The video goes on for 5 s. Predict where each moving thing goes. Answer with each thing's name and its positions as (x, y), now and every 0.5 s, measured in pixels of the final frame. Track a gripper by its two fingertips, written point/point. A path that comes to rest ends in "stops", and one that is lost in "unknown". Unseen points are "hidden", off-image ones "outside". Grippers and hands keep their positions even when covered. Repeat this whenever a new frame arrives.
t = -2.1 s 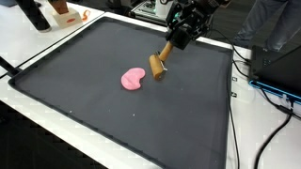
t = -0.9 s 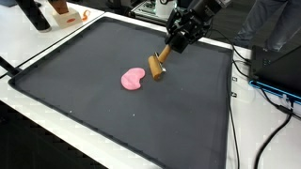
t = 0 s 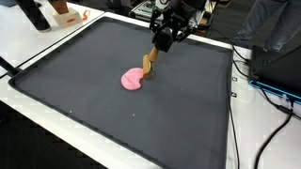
wooden hand roller: (150, 63) (144, 61) (134, 57) (124, 51) (121, 46) (122, 48) (129, 58) (131, 67) (129, 74) (128, 77) (128, 78)
gripper: (152, 42)/(164, 47) (143, 40)/(155, 44) (127, 32)/(141, 36) (114, 24)/(130, 28) (110, 17)/(126, 21) (111, 19)/(127, 23) (119, 32)/(135, 32) (124, 46)/(137, 43) (125, 56)/(134, 50) (124, 62)/(132, 56) (124, 62)/(131, 56)

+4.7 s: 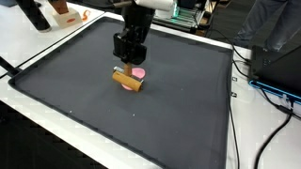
wooden hand roller: (127, 78) (128, 77) (128, 75) (130, 70) (132, 65) (132, 65) (129, 71) (128, 73) (127, 75) (128, 72) (133, 66)
gripper: (124, 62)/(132, 56) (124, 62)/(131, 55) (124, 60)/(131, 54) (126, 55)/(132, 48) (126, 52)/(132, 45) (126, 53)/(132, 45) (125, 57)/(131, 51) (125, 58)/(132, 53) (122, 61)/(131, 56) (124, 58)/(132, 52) (127, 52)/(134, 46)

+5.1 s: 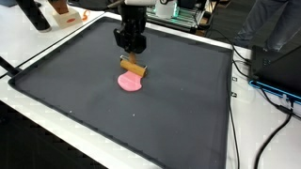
wooden hand roller: (133, 66) (133, 65) (130, 58) (123, 45) (119, 38) (117, 39) (112, 40) (104, 42) (100, 43) (97, 47) (97, 50)
gripper: (127, 52)/(134, 46) (127, 52)/(134, 45) (120, 39)/(130, 34) (105, 17)/(122, 15) (103, 8)/(121, 8) (103, 10)/(121, 9) (90, 12)/(107, 10) (79, 21)/(93, 16) (74, 26)/(85, 19) (72, 31)/(81, 24) (72, 36)/(81, 30)

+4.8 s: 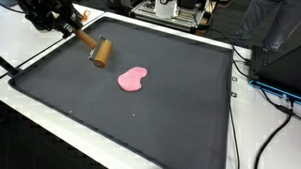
wooden hand roller: (96, 49) (98, 51) (100, 53) (101, 53) (98, 52) (102, 50) (109, 49) (117, 48) (124, 49) (132, 50) (141, 53)
gripper: (72, 35)/(81, 29) (73, 38)/(81, 31) (75, 39)/(83, 33) (75, 38)/(84, 32) (71, 34)/(83, 27) (67, 28)/(84, 22) (78, 25)/(97, 20) (96, 20)/(113, 17) (99, 18)/(116, 16) (104, 21)/(121, 18) (133, 27)/(148, 25)

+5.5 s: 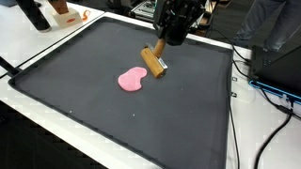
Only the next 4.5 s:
wooden hand roller: (155, 59) (154, 60) (155, 61) (157, 61) (158, 61) (159, 61) (158, 60) (152, 54) (142, 44) (133, 34)
gripper: (158, 37)/(169, 37) (161, 39)/(172, 43) (164, 41)/(174, 45) (166, 41)/(175, 46) (166, 41)/(175, 46) (166, 42)/(176, 46) (163, 42)/(174, 45) (155, 34)/(168, 37) (140, 19)/(157, 21) outside

